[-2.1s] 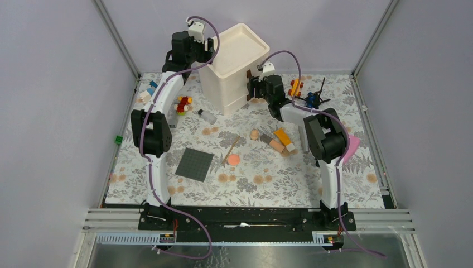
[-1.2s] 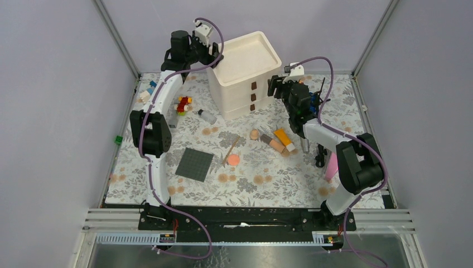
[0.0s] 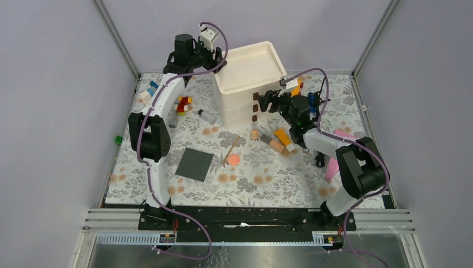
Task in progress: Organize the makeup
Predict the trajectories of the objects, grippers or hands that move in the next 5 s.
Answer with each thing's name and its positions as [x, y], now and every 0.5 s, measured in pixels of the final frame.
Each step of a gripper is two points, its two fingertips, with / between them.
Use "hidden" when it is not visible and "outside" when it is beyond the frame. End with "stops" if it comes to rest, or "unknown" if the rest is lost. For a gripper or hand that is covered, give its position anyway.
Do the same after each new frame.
white drawer with brown handle: [253, 93] [253, 93] [253, 92] [253, 93] [257, 99] [263, 106] [264, 107] [267, 109] stops
robot's left gripper: [218, 57]/[228, 64] [217, 57]/[228, 64] [216, 57]/[229, 66] [216, 57]/[229, 66] [216, 57]/[230, 66] [218, 57]/[232, 67] [218, 58]/[234, 67] [198, 65]/[218, 65] [190, 127]/[209, 121] [213, 151]/[229, 151] [216, 151]/[230, 152]
robot's right gripper: [257, 96]/[270, 91] [249, 98]/[262, 93] [252, 95]/[261, 92] [256, 94]/[257, 94] [264, 108]/[264, 108] [271, 122]/[272, 122] [272, 122]/[283, 120] [283, 125]/[297, 124] [290, 128]/[306, 128] [291, 134]/[307, 135] [293, 138]/[308, 139]

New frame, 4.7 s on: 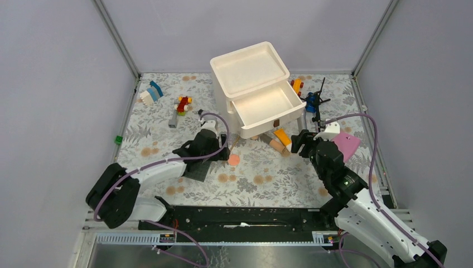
thin wooden makeup brush: [231, 150] [231, 150] hidden hidden hidden hidden hidden hidden [267, 114] stops
robot's left gripper: [214, 151]/[229, 152] [219, 149]/[233, 150] [223, 148]/[234, 150] [228, 149]/[229, 149] [208, 141]/[209, 141] [220, 101]/[221, 101] [265, 103]/[266, 104] [264, 96]/[276, 111] [222, 109]/[242, 117] [211, 150]/[226, 151] [219, 157]/[232, 158]
robot's right gripper: [292, 136]/[308, 137] [293, 138]/[309, 139] [293, 139]/[309, 140] [293, 140]/[310, 141] [294, 140]/[310, 141] [295, 139]/[312, 140] [300, 140]/[318, 142] [299, 142]/[317, 144] [290, 147]/[306, 148] stops

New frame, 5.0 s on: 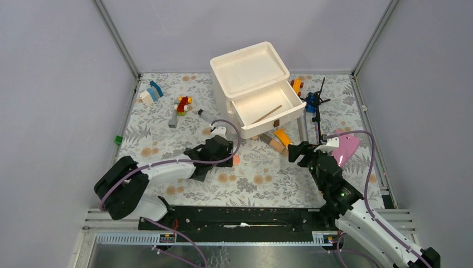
white drawer with brown handle: [268, 109] [268, 109] [268, 109] [268, 109] [268, 109] [268, 109] [268, 109] [264, 106] [259, 101] [258, 99] [258, 97]
thin wooden makeup brush: [267, 114] [267, 114] [267, 114] [267, 114] [267, 114] [267, 114] [267, 114] [265, 111] [263, 105] [262, 101] [262, 97]
round orange powder puff: [234, 160] [235, 158] [230, 148] [230, 125] [247, 105] [251, 108] [253, 110] [251, 106] [247, 101] [246, 98] [246, 96]
robot's left gripper: [220, 157]/[232, 158] [227, 157]/[233, 158] [226, 157]/[226, 157] [215, 108]/[216, 108] [244, 104]/[244, 104] [244, 99]/[255, 104] [226, 90]/[241, 95] [215, 94]/[230, 97] [210, 97]/[225, 101] [206, 99]/[220, 103] [204, 100]/[219, 104]
robot's right gripper: [289, 145]/[304, 147] [289, 145]/[305, 147] [290, 145]/[306, 147] [290, 145]/[306, 147] [292, 145]/[307, 147] [283, 153]/[299, 152] [270, 147]/[286, 143] [258, 128]/[272, 124] [251, 123]/[265, 118] [265, 119]/[280, 117] [271, 110]/[286, 108]

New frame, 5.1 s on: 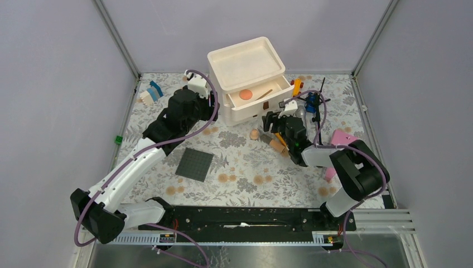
beige makeup sponge: [254, 135] [254, 135] [254, 135] [256, 135] [263, 135] [273, 114] [268, 91] hidden [258, 93] stops
robot's right gripper: [263, 116]/[277, 113] [253, 127]/[264, 123] [250, 133]/[260, 129] [253, 132]/[257, 130] [263, 133]/[267, 132] [274, 110]/[279, 108] [263, 90]/[270, 88] [265, 90]/[280, 85] [284, 119]/[300, 115] [274, 146]/[288, 142] [274, 145]/[287, 140]

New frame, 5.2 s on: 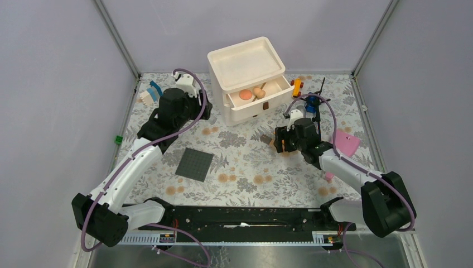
robot's left gripper: [197, 103]/[211, 105] [184, 118]/[201, 114] [179, 106]/[196, 101] [208, 86]/[225, 85] [224, 93]/[241, 95] [244, 104]/[261, 108] [244, 95]/[263, 99] [245, 93]/[265, 103] [251, 100]/[271, 113] [256, 99]/[276, 113] [237, 52]/[261, 58]
robot's right gripper: [274, 143]/[288, 139] [274, 140]/[288, 137] [277, 138]/[292, 136] [294, 120]/[314, 122] [301, 123]/[322, 125] [293, 126]/[313, 128] [292, 129]/[311, 131] [293, 125]/[311, 130] [292, 121]/[309, 128] [288, 125]/[307, 129] [282, 123]/[301, 124]

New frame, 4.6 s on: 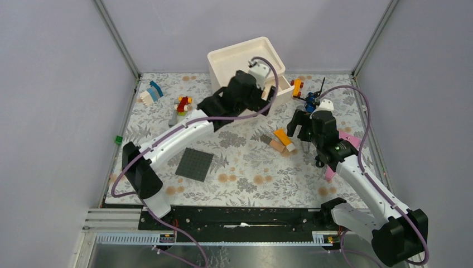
white drawer organizer: [246, 81] [246, 81] [246, 81] [246, 81] [246, 81] [246, 81] [247, 83] [248, 88] stops
white drawer with brown handle: [258, 96] [258, 96] [258, 96] [255, 94] [253, 90] [252, 89] [253, 91] [255, 95] stops
robot's left gripper: [248, 91]/[270, 101] [235, 52]/[258, 58] [231, 60]/[251, 66] [234, 65]/[252, 73] [241, 66]/[256, 76] [242, 67]/[255, 77] [245, 72]/[255, 83] [247, 78]/[255, 88] [243, 81]/[253, 91] [231, 68]/[249, 79] [220, 75]/[240, 85]
robot's right gripper: [288, 125]/[308, 128] [279, 120]/[298, 121] [271, 108]/[289, 110] [265, 102]/[282, 104] [261, 93]/[277, 95] [260, 92]/[276, 94] [275, 92]/[295, 93] [280, 106]/[300, 107] [270, 132]/[286, 127] [268, 145]/[281, 138] [266, 153]/[273, 148]

